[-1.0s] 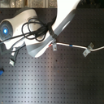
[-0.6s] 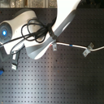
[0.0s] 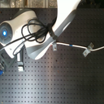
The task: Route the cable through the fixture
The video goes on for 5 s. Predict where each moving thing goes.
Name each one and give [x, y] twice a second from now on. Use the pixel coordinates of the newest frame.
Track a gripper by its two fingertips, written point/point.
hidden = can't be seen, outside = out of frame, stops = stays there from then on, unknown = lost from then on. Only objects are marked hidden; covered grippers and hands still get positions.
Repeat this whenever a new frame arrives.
white cable with tape marks: [52, 44] [52, 43] [52, 42] stops
robot's right gripper: [26, 43]/[27, 42] [29, 48]/[29, 47] [30, 49]/[30, 48] [30, 48]/[30, 47] [30, 47]/[29, 46] [23, 41]/[23, 40] [22, 45]/[22, 45] [27, 48]/[26, 47] [31, 49]/[30, 48] [32, 48]/[32, 47] [32, 49]/[32, 48]

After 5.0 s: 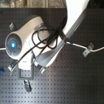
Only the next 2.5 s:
robot's right gripper: [32, 49]/[32, 48] [31, 49]/[31, 48] [30, 48]/[31, 47] [30, 46]/[31, 45] [29, 44]/[29, 43] [27, 38]/[28, 37]

